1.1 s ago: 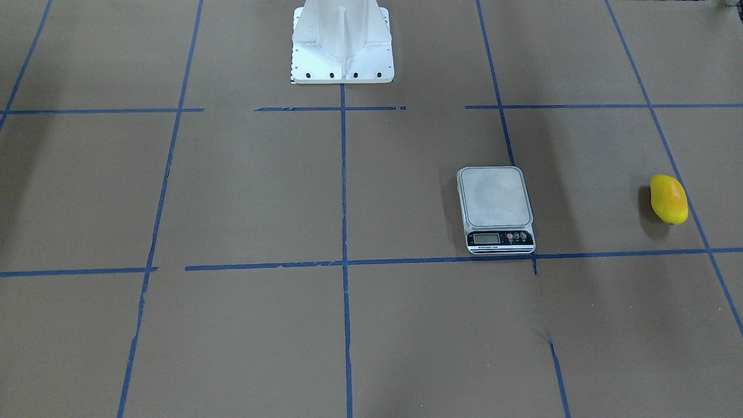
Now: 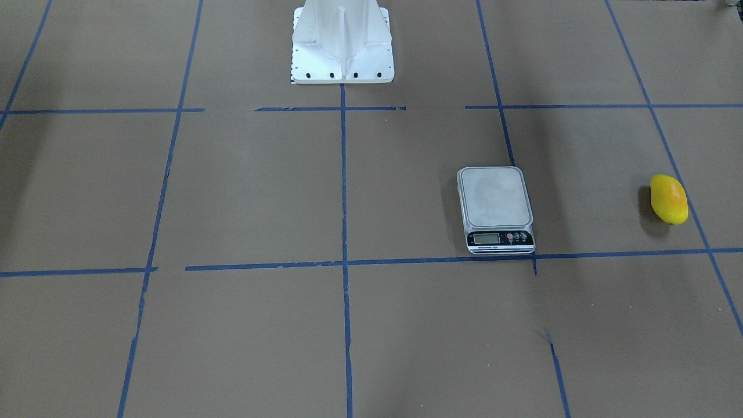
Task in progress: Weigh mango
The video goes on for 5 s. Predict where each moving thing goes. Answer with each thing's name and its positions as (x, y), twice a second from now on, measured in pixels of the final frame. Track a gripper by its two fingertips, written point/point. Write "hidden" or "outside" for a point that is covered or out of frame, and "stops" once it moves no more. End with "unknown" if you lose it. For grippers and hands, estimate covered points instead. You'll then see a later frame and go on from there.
yellow mango: (669, 199) (669, 199) (669, 199) (669, 199) (668, 197) (665, 194) (648, 190) (609, 185) (570, 181) (544, 183) (519, 186)
black robot gripper: outside (707, 172)/(713, 151) (688, 179)/(694, 160) (667, 187)/(672, 171) (651, 192)/(657, 176) (648, 190)/(655, 171) (631, 188)/(639, 166) (592, 185)/(600, 164) (553, 183)/(561, 162) (532, 185)/(539, 165) (515, 188)/(519, 168)

